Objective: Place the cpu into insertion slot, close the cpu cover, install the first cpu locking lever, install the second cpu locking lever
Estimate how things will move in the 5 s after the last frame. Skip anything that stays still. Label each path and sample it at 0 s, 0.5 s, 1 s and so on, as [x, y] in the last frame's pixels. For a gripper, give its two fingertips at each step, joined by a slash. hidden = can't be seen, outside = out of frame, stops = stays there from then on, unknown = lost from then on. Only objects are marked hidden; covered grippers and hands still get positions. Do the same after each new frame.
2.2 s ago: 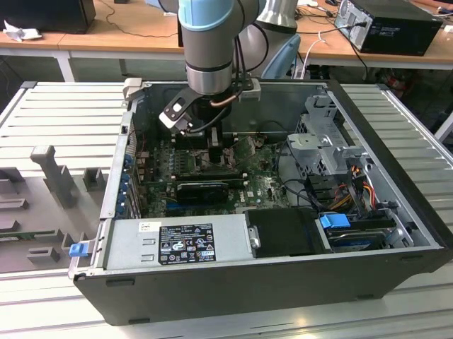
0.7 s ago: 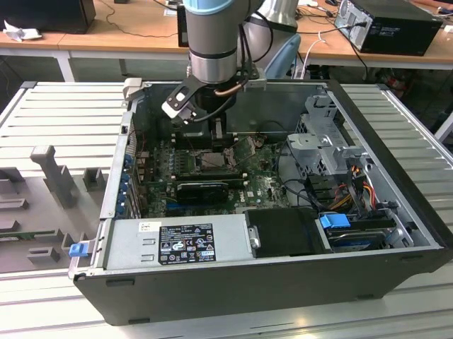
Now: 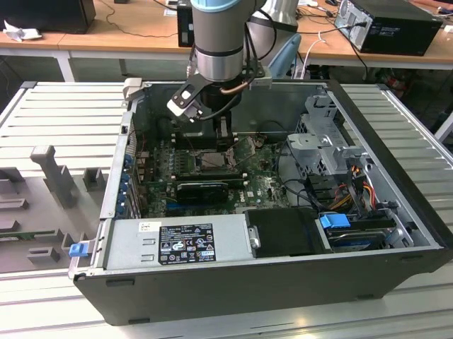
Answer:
gripper: [222, 152]/[222, 152] [223, 144]/[223, 144] [223, 143]/[223, 143] [223, 143]/[223, 143] [223, 143]/[223, 143] [223, 142]/[223, 141] [229, 142]/[229, 141] [242, 143]/[242, 142] [251, 143]/[251, 143] [260, 143]/[260, 143] [261, 147]/[261, 147]

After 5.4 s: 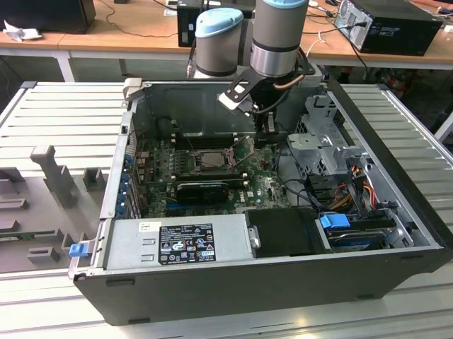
metal cpu cover: [243, 150] [241, 150] [239, 149] [237, 148] [235, 147] [233, 146] [230, 146] [226, 147] [217, 156] [213, 160] [213, 160]
gripper: [259, 147]/[259, 147] [257, 148]/[257, 147] [254, 148]/[254, 148] [252, 148]/[252, 148] [250, 148]/[250, 148] [246, 148]/[246, 148] [242, 148]/[242, 148] [237, 148]/[237, 148] [232, 148]/[232, 148] [226, 149]/[226, 149] [223, 154]/[223, 154]

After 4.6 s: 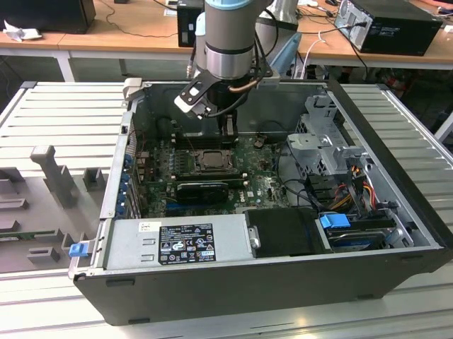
gripper: [225, 151]/[225, 150] [221, 155]/[221, 155] [215, 155]/[215, 155] [212, 155]/[212, 155] [212, 154]/[212, 154] [212, 153]/[212, 153] [213, 149]/[212, 148] [213, 144]/[213, 144] [213, 140]/[213, 139] stops

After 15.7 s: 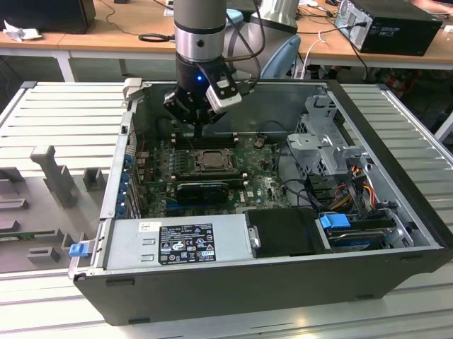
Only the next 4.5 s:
gripper: [198, 139]/[198, 139] [197, 139]/[196, 139] [194, 139]/[194, 139] [190, 139]/[189, 139] [187, 139]/[187, 139] [180, 139]/[180, 139] [177, 137]/[176, 137] [176, 135]/[176, 135] [179, 133]/[178, 133] [183, 133]/[183, 133]

